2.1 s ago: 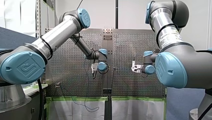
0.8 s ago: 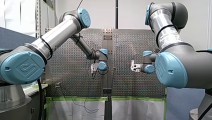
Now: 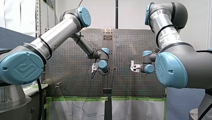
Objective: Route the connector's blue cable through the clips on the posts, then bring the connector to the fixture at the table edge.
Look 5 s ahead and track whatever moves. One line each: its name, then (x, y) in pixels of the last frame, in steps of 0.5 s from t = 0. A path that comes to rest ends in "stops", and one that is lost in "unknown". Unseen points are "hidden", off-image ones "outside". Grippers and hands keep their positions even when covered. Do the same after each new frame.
robot's left gripper: (106, 70) (108, 69) (110, 71) (111, 68) (113, 69) (114, 69) (115, 69) (110, 63) (104, 60) (101, 58) (98, 55)

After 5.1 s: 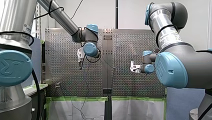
thin blue cable with connector: (87, 83) (87, 83) (87, 83) (88, 82) (88, 79) (88, 75) (88, 72) (88, 70) stops
robot's left gripper: (97, 55) (92, 53) (87, 53) (86, 55) (89, 56) (88, 55) (89, 56) (88, 55) (87, 55) stops
robot's right gripper: (135, 69) (135, 70) (138, 68) (138, 61) (140, 54) (146, 48) (149, 40) (151, 40) (157, 45) (160, 47) (156, 53)

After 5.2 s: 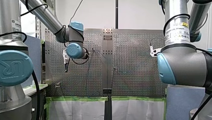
robot's right gripper: (156, 52) (155, 52) (159, 51) (159, 50) (157, 51) stops

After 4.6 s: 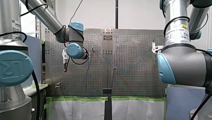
robot's right gripper: (157, 50) (156, 50) (156, 50) (158, 50) (158, 50) (160, 50) (162, 50) (165, 52) (163, 48) (157, 46) (151, 43)

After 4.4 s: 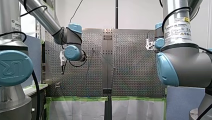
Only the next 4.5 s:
robot's left gripper: (83, 57) (83, 57) (88, 57) (88, 56) (88, 56) (85, 56) (83, 57) stops
robot's right gripper: (158, 46) (152, 42) (146, 49) (136, 57) (127, 60) (119, 61) (114, 62) stops

